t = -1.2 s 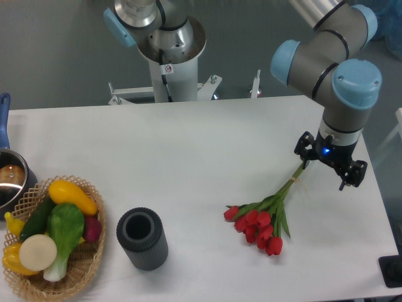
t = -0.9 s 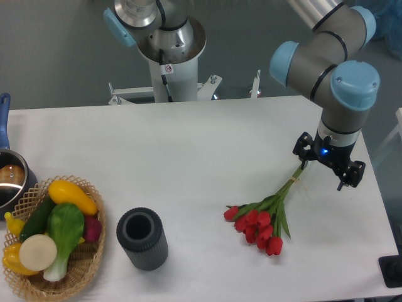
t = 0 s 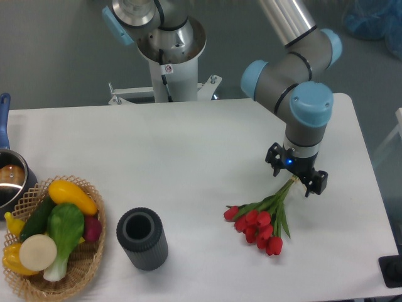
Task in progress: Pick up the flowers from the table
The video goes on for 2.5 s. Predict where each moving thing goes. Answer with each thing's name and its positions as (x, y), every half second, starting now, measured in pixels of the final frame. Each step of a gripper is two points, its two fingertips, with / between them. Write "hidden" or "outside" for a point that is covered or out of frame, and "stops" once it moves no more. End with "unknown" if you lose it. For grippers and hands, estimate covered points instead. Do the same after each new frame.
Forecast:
red tulip bouquet: (268, 214) (268, 214) (267, 214) (266, 213) (268, 209) (283, 206)
gripper: (306, 194)/(277, 176) (296, 199)/(268, 180) (287, 209)/(259, 191) (273, 212)/(258, 202) (269, 208)/(266, 206) (286, 201)/(286, 200)

